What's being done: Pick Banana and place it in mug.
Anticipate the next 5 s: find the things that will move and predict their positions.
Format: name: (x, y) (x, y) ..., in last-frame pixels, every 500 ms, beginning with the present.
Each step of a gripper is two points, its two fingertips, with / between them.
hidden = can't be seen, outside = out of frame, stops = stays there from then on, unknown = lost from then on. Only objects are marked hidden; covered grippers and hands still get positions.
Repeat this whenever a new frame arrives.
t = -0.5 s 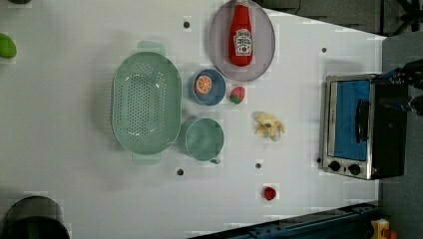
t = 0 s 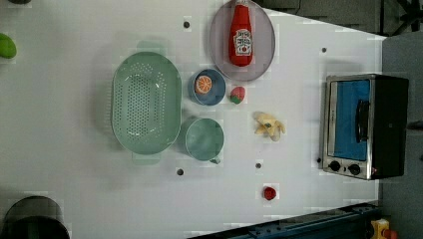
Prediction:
peeled yellow toy banana: (270, 126) (270, 126) (270, 126) (270, 126) (270, 126) (269, 124) (273, 125) (303, 128) (335, 132) (325, 141) (255, 159)
black robot gripper: (406, 127)/(420, 158) (357, 126)/(372, 153) (307, 125)/(324, 147) (281, 120)/(298, 138) (268, 119)/(283, 137) (263, 118)/(270, 126) (270, 120)/(274, 125) (301, 122)/(306, 127) (333, 124)/(339, 129) (322, 133)/(329, 139) (252, 152)/(259, 156)

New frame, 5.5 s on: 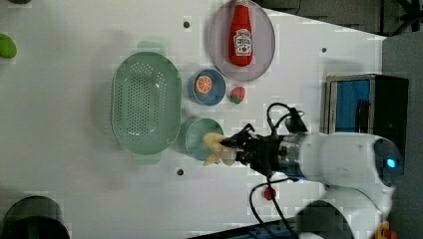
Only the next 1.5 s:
peeled yellow toy banana: (220, 149) (213, 146) (207, 143) (204, 141)
black robot gripper: (220, 143)/(226, 147) (234, 133)/(243, 147) (253, 124)/(267, 148) (266, 117)/(284, 149)

